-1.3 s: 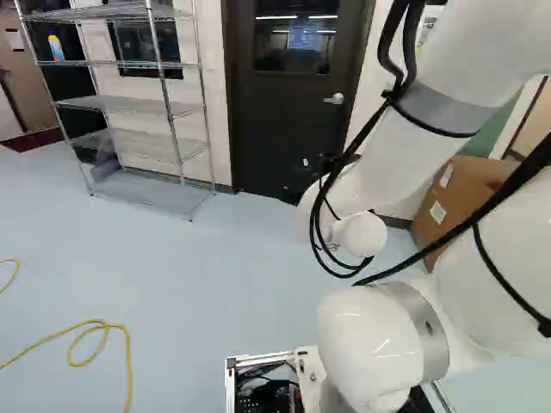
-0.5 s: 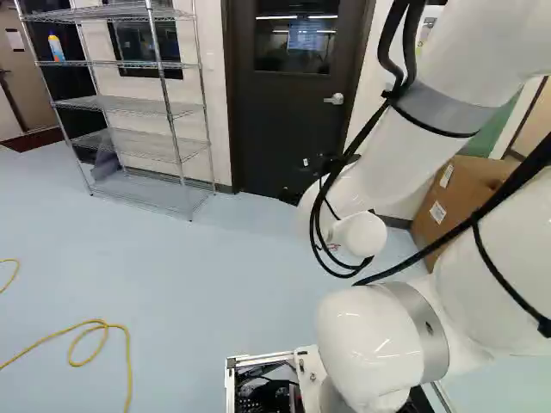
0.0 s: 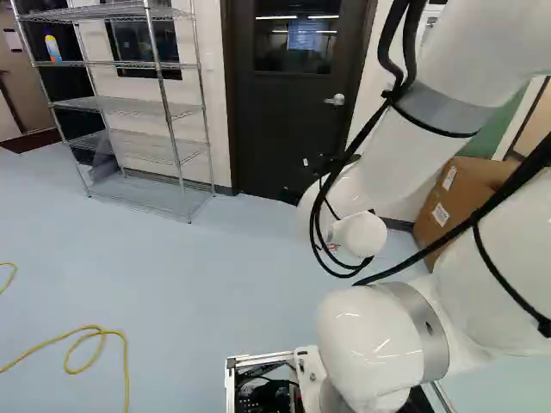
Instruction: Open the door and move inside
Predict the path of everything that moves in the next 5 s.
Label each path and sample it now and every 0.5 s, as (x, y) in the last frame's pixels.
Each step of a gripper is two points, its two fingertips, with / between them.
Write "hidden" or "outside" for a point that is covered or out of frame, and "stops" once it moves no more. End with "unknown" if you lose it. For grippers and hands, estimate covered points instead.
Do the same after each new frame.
dark door with window: (291, 94) (294, 97) (297, 99) (297, 102) (281, 107) (263, 112) (244, 117) (223, 125) (223, 129) stops

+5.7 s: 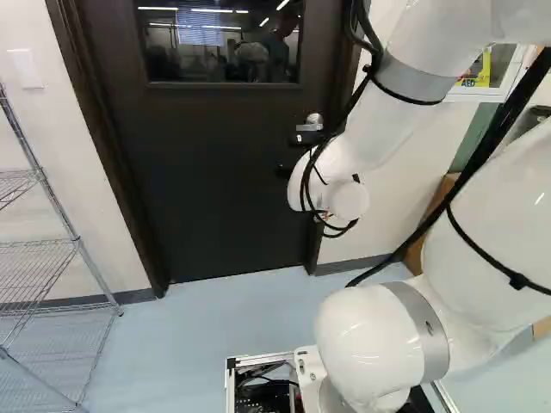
robot's right gripper: (281, 165)/(316, 164) (280, 153)/(316, 152) (280, 141)/(316, 141) (280, 130)/(316, 129) (279, 117)/(314, 117) (277, 110)/(312, 110) (276, 108)/(309, 108) (274, 108)/(306, 108) (273, 116)/(304, 115) (272, 124)/(302, 124) (272, 133)/(301, 132)

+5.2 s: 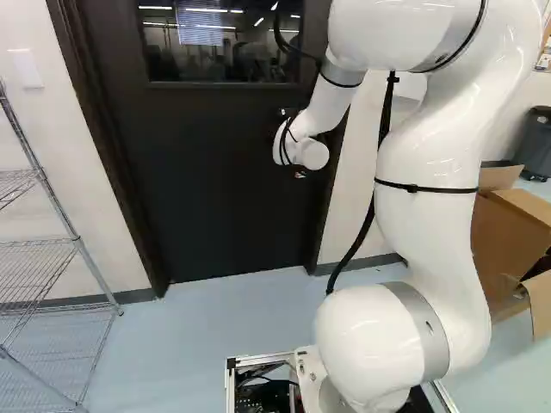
dark door with window: (223, 130) (222, 128) (219, 126) (216, 124) (213, 123) stops
robot's right gripper: (272, 136)/(301, 136) (271, 142)/(299, 141) (268, 141)/(295, 140) (266, 136)/(291, 136) (263, 134)/(288, 133) (261, 132)/(285, 131) (258, 135)/(283, 134) (259, 138)/(285, 137) (263, 141)/(290, 142) (265, 146)/(294, 147) (267, 150)/(297, 151)

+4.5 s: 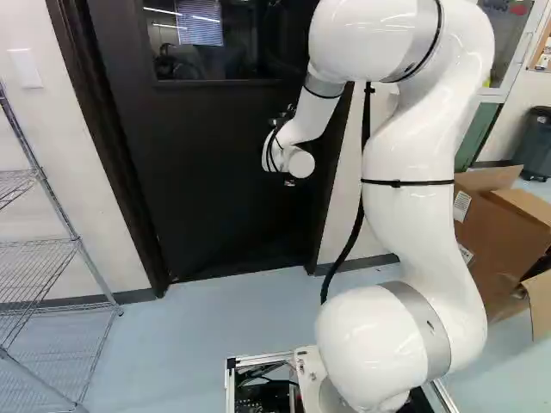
dark door with window: (209, 121) (209, 121) (209, 121) (209, 121) (209, 121) (209, 121) (209, 121) (207, 123) (206, 128) (214, 132) (211, 137)
robot's right gripper: (265, 146)/(294, 147) (267, 150)/(297, 151) (268, 157)/(300, 157) (270, 162)/(303, 162) (272, 168)/(306, 168) (273, 174)/(309, 174) stops

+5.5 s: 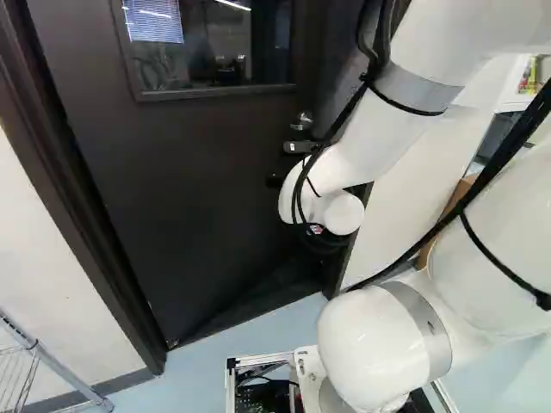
dark door with window: (198, 143) (186, 150) (183, 156) (185, 158) (185, 158) (185, 158) (180, 157) (174, 155) (167, 154) (160, 152) (154, 151)
robot's right gripper: (273, 174)/(310, 174) (273, 174)/(310, 174) (273, 174)/(310, 174) (273, 174)/(310, 174) (273, 173)/(309, 172) (269, 168)/(304, 168) (260, 164)/(294, 164) (250, 162)/(283, 161) (238, 160)/(271, 158) (226, 158)/(258, 157) (214, 157)/(246, 155)

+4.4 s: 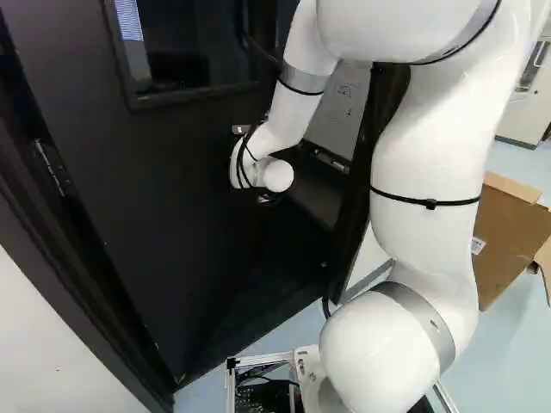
dark door with window: (161, 152) (155, 151) (150, 150) (144, 150) (139, 149) (132, 149) (123, 149) (113, 150) (103, 151) (92, 152) (80, 154)
robot's right gripper: (229, 158)/(261, 157) (216, 158)/(248, 155) (204, 156)/(236, 154) (191, 156)/(224, 152) (178, 158)/(211, 153) (162, 162)/(197, 156) (146, 168)/(183, 160) (132, 174)/(170, 162) (120, 179)/(159, 165) (112, 181)/(153, 168) (107, 182)/(150, 169)

